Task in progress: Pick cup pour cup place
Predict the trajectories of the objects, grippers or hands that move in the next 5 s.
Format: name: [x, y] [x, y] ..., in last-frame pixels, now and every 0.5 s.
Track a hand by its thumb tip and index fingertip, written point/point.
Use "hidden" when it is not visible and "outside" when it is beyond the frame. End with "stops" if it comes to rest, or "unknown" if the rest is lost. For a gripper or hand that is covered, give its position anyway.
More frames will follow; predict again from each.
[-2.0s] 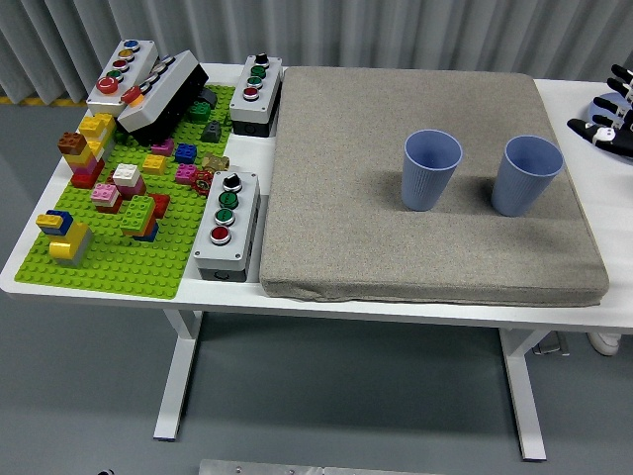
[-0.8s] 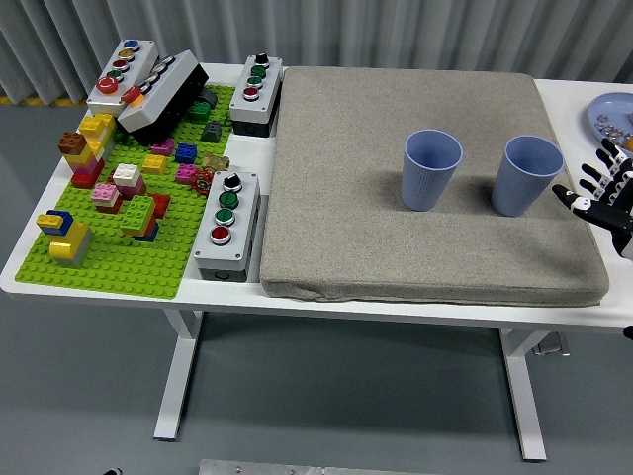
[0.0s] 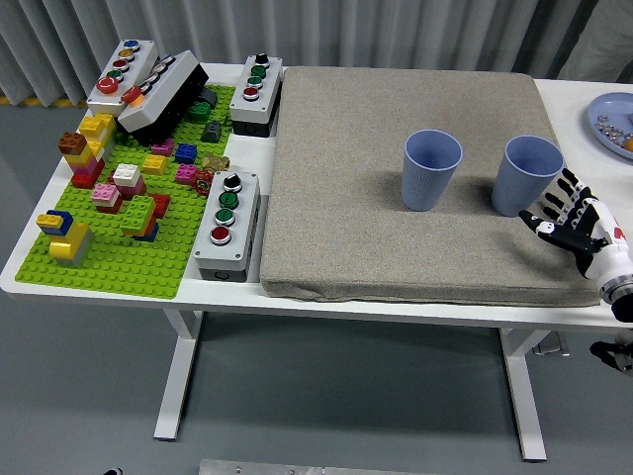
blue ribbed plastic cup: [525, 175] [525, 175] [525, 175] [525, 175] [525, 175] [525, 175] [522, 174] [521, 176] [521, 173] [515, 135] [500, 127]
right robot hand: [521, 213]/[564, 170] [520, 205]/[561, 161] [517, 198]/[558, 155] [513, 190]/[552, 152] [509, 186]/[547, 151] [503, 185]/[539, 151] [500, 181]/[535, 149] [502, 180]/[536, 150] [501, 177]/[536, 146] [492, 152]/[526, 102] [480, 157]/[502, 95]

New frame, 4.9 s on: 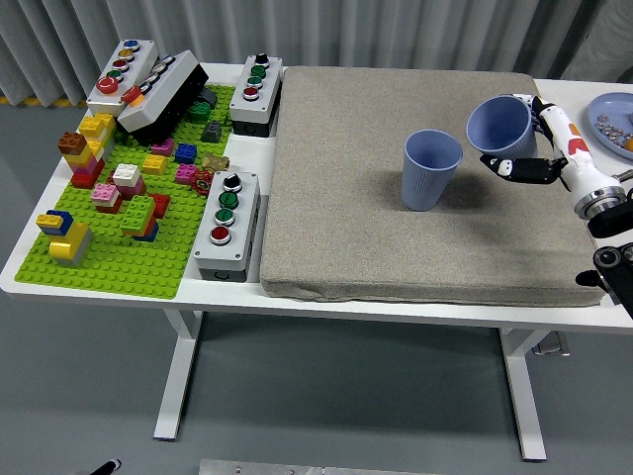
blue ribbed plastic cup: [502, 129] [493, 123] [492, 121] [488, 121] [484, 121] [484, 119] [485, 115] [485, 115] [486, 113] [481, 115] [478, 114]
right robot hand: [482, 158]/[505, 97] [473, 153]/[488, 89] [475, 152]/[483, 87] [472, 153]/[475, 86] [468, 153]/[468, 86] [470, 151]/[467, 85] [473, 148]/[469, 80] [472, 148]/[468, 81] [474, 145]/[469, 79] [470, 147]/[464, 81] [468, 146]/[460, 79]

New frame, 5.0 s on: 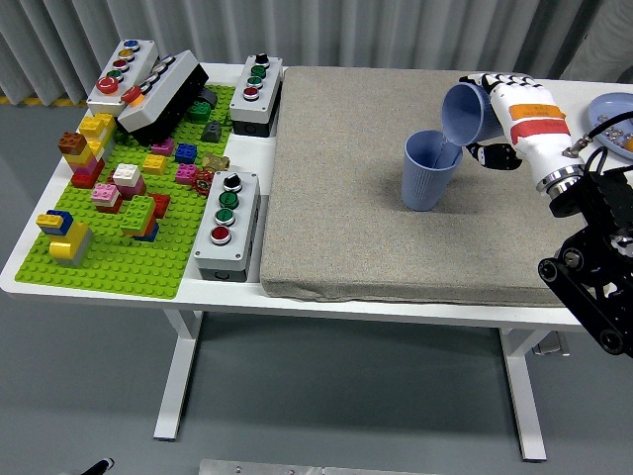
blue ribbed plastic cup: [478, 114] [473, 114] [471, 112] [471, 113] [473, 110] [475, 111] [525, 75] [540, 113] [530, 146] [526, 164] [523, 176]
right robot hand: [468, 146]/[460, 79] [465, 146]/[452, 80] [466, 144]/[450, 78] [468, 144]/[449, 80] [471, 142]/[452, 76] [469, 143]/[454, 77] [500, 106]/[527, 38] [519, 118]/[563, 87] [508, 148]/[550, 121] [502, 167]/[543, 140] [501, 180]/[539, 151]

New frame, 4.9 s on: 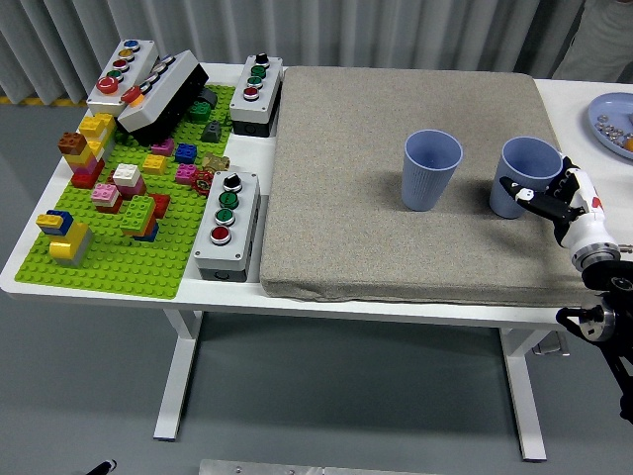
right robot hand: [501, 180]/[539, 151] [500, 178]/[537, 147] [499, 180]/[536, 148] [495, 187]/[531, 153] [492, 190]/[529, 154] [495, 194]/[533, 154] [510, 203]/[547, 156] [533, 206]/[571, 154] [576, 131]/[611, 95] outside outside

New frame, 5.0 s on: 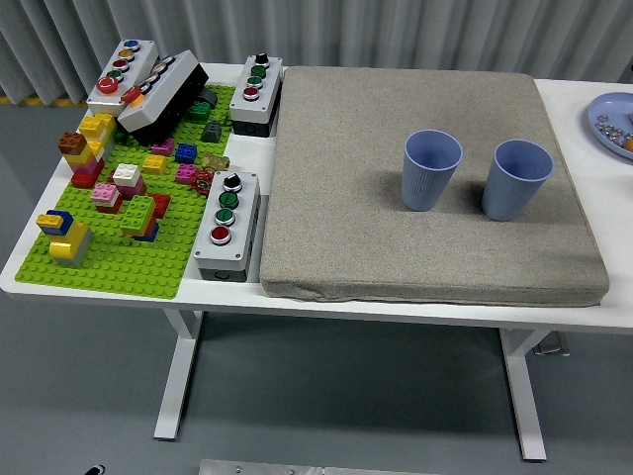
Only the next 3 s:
right robot hand: outside outside outside outside [623, 54]/[631, 18] [618, 61]/[629, 20] [612, 67]/[627, 22]

